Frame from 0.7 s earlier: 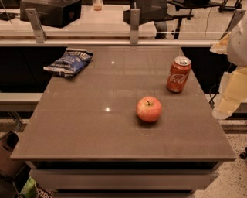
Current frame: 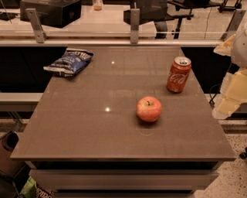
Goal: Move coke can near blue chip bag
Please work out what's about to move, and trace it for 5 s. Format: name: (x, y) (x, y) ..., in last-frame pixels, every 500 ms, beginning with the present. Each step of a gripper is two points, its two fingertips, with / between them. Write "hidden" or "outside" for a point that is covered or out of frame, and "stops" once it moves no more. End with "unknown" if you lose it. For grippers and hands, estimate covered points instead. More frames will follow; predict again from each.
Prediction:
robot gripper: (216, 116)/(214, 51) (214, 114)/(224, 55) (206, 108)/(224, 57) (196, 99)/(220, 57) (186, 90)/(215, 56) (178, 87)/(207, 56) (169, 84)/(200, 56) (167, 75)/(185, 58) (166, 72)/(178, 60) (166, 71)/(176, 60) (165, 71)/(176, 60)

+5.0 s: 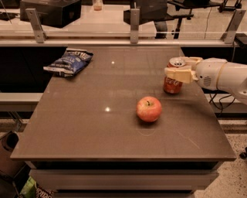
red coke can: (175, 75) (171, 63) (165, 53) (154, 51) (144, 49) (126, 48) (115, 50) (107, 53) (101, 55) (96, 56) (93, 57)
robot gripper: (165, 71)/(176, 60) (161, 59)/(172, 47) (155, 48)/(166, 35) (144, 45)/(155, 34) (134, 42)/(145, 33) (115, 41)/(127, 32) (104, 44)/(116, 35) (96, 48)/(107, 38) (90, 50)/(101, 40) (86, 52)/(96, 41) (82, 54)/(91, 43)

